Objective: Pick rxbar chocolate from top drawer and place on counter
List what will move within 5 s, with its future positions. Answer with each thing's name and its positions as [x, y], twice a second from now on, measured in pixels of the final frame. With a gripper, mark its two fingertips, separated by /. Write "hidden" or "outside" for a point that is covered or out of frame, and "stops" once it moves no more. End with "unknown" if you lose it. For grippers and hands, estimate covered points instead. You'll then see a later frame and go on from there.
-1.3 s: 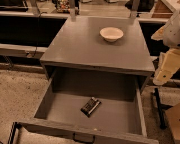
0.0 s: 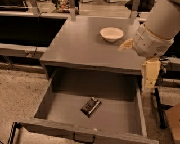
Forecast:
robot gripper with yellow fingers: [119, 50]/[145, 91] [113, 53]/[140, 92] [108, 57]/[134, 94] [103, 60]/[129, 96] [95, 71]/[121, 104] [84, 78]/[109, 107] [77, 86]/[102, 110] [75, 91]/[100, 113] [74, 95]/[98, 115] [77, 99]/[95, 114] [80, 102]/[93, 113]

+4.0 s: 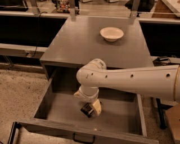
black rxbar chocolate bar: [91, 107] [91, 107] [90, 106] [91, 105] [96, 98] [103, 85] [108, 70] [113, 58] [116, 53] [115, 51] [114, 49]
robot gripper with yellow fingers: [74, 95]/[98, 115] [77, 99]/[95, 114] [80, 102]/[93, 113] [83, 104]/[92, 111] [88, 95]/[96, 105] [94, 82]/[103, 94] [98, 67]/[108, 80] [104, 55]/[113, 65] [107, 49]/[116, 58] [108, 47]/[115, 55] [108, 46]/[114, 53]

